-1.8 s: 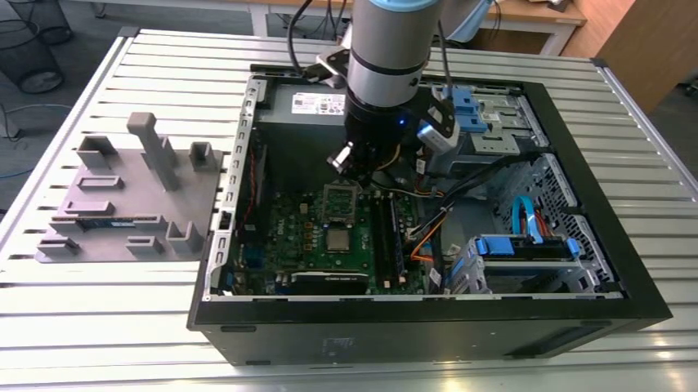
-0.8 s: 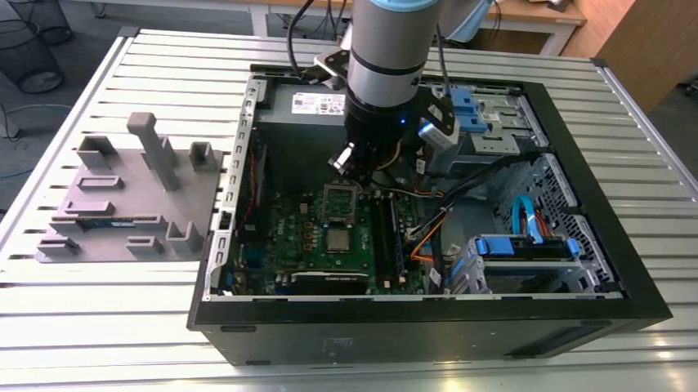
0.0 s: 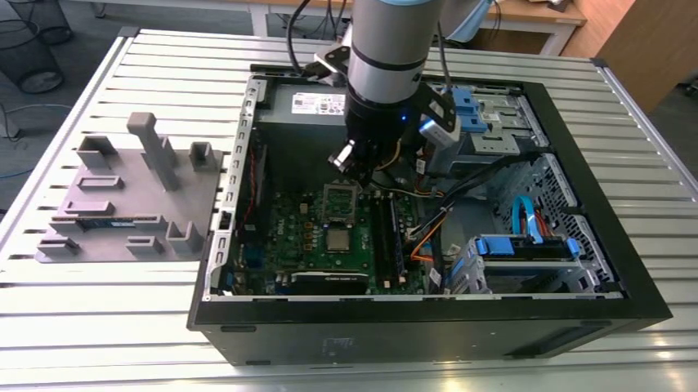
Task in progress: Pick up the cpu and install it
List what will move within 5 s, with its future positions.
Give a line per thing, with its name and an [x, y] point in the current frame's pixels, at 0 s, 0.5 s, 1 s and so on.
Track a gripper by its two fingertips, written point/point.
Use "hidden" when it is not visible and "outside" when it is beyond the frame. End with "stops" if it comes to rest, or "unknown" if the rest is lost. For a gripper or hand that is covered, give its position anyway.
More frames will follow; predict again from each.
gripper: [366, 184]/[366, 184] [366, 183]/[366, 184] [365, 183]/[365, 183] [365, 183]/[365, 183] [364, 183]/[364, 184] [363, 185]/[363, 185] [362, 187]/[362, 187] [362, 190]/[362, 190] [362, 193]/[362, 194] [363, 197]/[362, 197] [363, 200]/[362, 200]

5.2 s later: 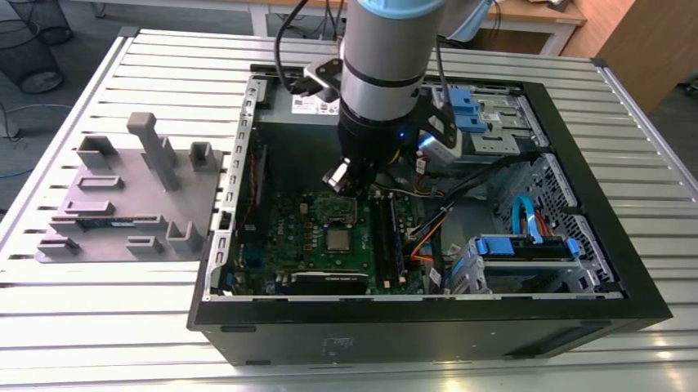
metal CPU socket load plate: [339, 210] [339, 217] [339, 223] [338, 235] stops

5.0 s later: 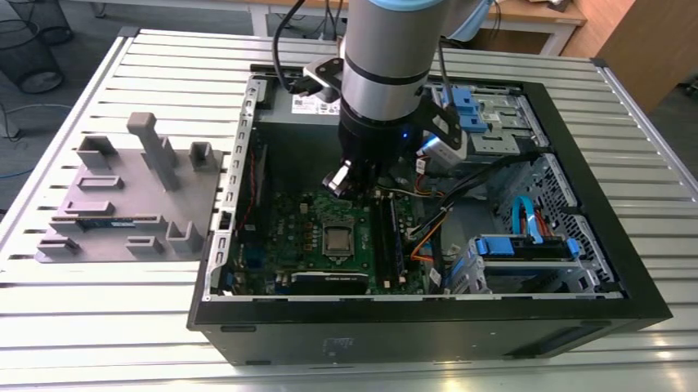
gripper: [364, 205]/[364, 205] [364, 204]/[364, 205] [364, 204]/[364, 205] [364, 193]/[364, 193] [364, 191]/[364, 192] [365, 186]/[364, 187] stops

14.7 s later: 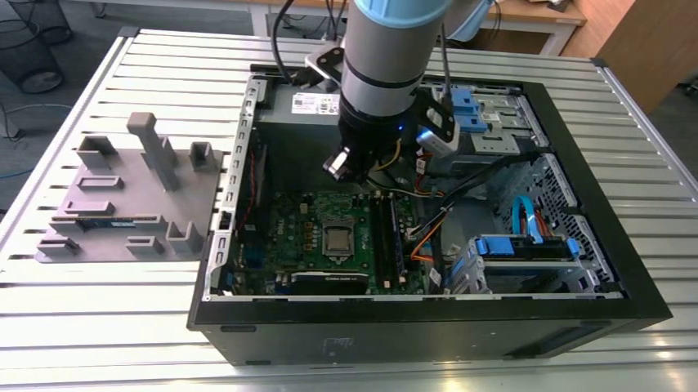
gripper: [362, 182]/[361, 183] [362, 187]/[362, 187] [362, 192]/[362, 193] [363, 198]/[363, 198] [363, 202]/[363, 202] [363, 205]/[363, 206] [363, 208]/[363, 208] stops

